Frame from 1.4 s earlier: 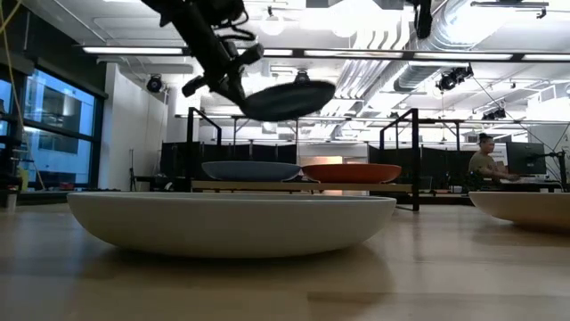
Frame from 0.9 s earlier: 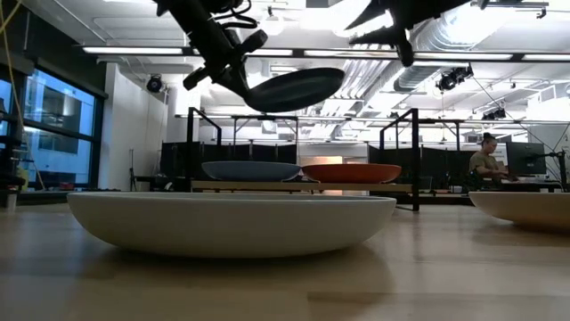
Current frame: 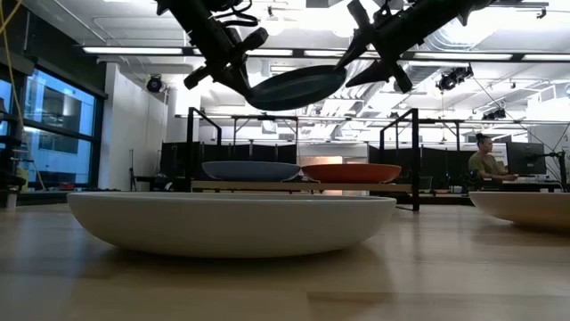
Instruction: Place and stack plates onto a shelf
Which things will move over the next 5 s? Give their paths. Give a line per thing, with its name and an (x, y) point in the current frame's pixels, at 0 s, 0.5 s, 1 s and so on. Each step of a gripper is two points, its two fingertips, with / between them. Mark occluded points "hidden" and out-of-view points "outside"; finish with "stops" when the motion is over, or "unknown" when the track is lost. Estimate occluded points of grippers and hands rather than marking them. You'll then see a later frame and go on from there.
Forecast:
dark green plate: (296, 88) (308, 79) (319, 70) (304, 83) (272, 111) (250, 141) (249, 157) (251, 163) stops
robot's left gripper: (250, 96)/(250, 96) (258, 88)/(261, 86) (245, 31)/(251, 23) outside outside outside outside outside outside outside outside
robot's right gripper: (336, 73)/(345, 85) (346, 83)/(347, 84) (374, 76)/(374, 76) (354, 88)/(354, 88) (311, 134)/(311, 134) (290, 155)/(290, 155) (291, 159)/(292, 160) (287, 137)/(297, 148) (331, 86)/(345, 97) (357, 22)/(360, 47) (358, 12)/(360, 37)

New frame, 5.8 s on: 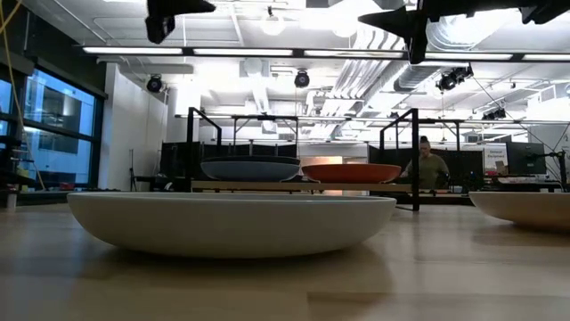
white plate: (232, 224) (232, 224) (232, 224) (230, 162) (229, 84) (233, 100) (248, 102) (295, 120) (358, 135) (351, 135) (345, 135)
robot's left gripper: (216, 8)/outside (170, 108)/(176, 88) (162, 213)/(182, 199) (166, 208)/(167, 208) (181, 103)/(181, 103) (186, 114)/(186, 114) (193, 111)/(193, 111) (214, 79)/(219, 72) (218, 3)/outside outside outside
robot's right gripper: outside/(358, 17) outside/(358, 23) (357, 6)/(358, 30) (357, 6)/(359, 31) (351, 28)/(357, 52) (304, 77)/(320, 95) (302, 104)/(312, 114) (352, 106)/(352, 106) (397, 127)/(397, 127) (367, 141)/(367, 141) (364, 146)/(364, 146)

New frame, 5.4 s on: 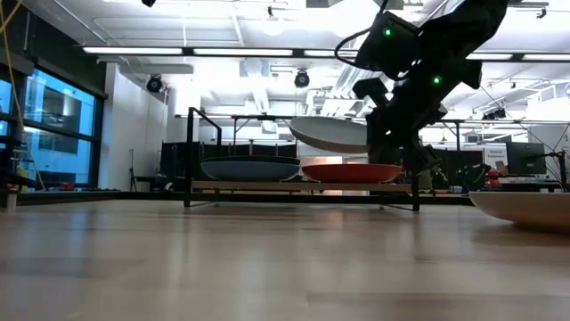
white plate: (340, 136) (341, 139) (343, 143) (344, 148) (347, 155) (350, 163) stops
robot's right gripper: (369, 151)/(369, 151) (375, 159)/(375, 159) (374, 162)/(374, 162) (383, 152)/(383, 152) (391, 153)/(391, 153) (391, 156)/(391, 156) (382, 151)/(394, 160) (378, 114)/(394, 124) (347, 11)/(353, 34) (341, 3)/(348, 24) outside

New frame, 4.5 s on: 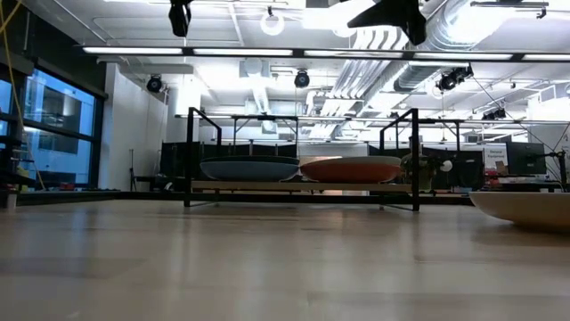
pink plate: hidden hidden hidden hidden hidden (303, 87) (328, 113) (347, 137) (348, 147) (350, 165) (350, 165)
robot's right gripper: (341, 3)/(348, 24) outside outside outside outside (454, 87)/(454, 87) (372, 108)/(372, 108) (390, 137)/(390, 137) (389, 145)/(389, 145) (378, 130)/(394, 139) (363, 77)/(378, 92)

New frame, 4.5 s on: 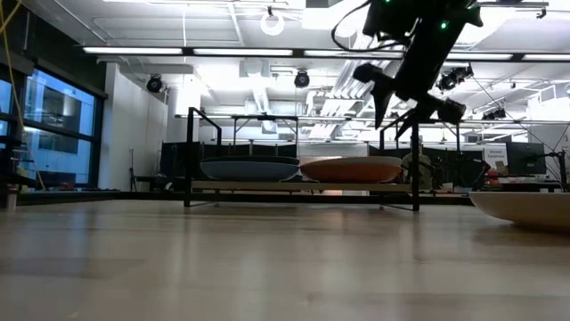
beige plate: (541, 210) (541, 210) (541, 210) (541, 210) (541, 210) (544, 198) (508, 160) (405, 111) (302, 62) (269, 108) (254, 145)
robot's right gripper: (378, 130)/(394, 139) (363, 77)/(378, 92) outside/(345, 19) outside/(354, 26) outside outside outside outside (369, 85)/(369, 85) (318, 103)/(318, 103) (298, 143)/(298, 143)

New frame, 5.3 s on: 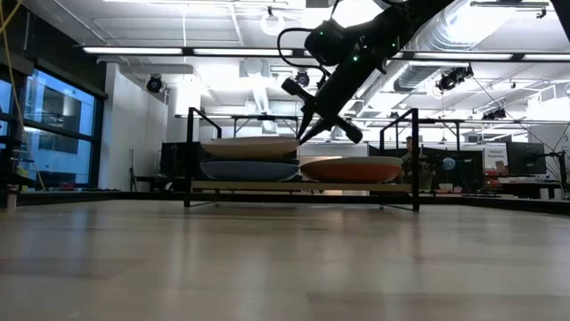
beige plate: (250, 148) (250, 150) (246, 151) (242, 154) stops
robot's left gripper: outside outside outside outside outside outside (195, 20)/(195, 20) (166, 121)/(166, 121) (164, 156)/(164, 156) (172, 161)/(172, 161) (184, 168)/(184, 168)
robot's right gripper: (298, 142)/(298, 142) (293, 138)/(295, 139) (285, 132)/(296, 142) (278, 130)/(290, 142) (310, 116)/(321, 125) (370, 60)/(377, 77) (382, 44)/(382, 46) (381, 47)/(381, 47) (381, 47)/(381, 47) (376, 60)/(376, 60) (375, 60)/(375, 60)

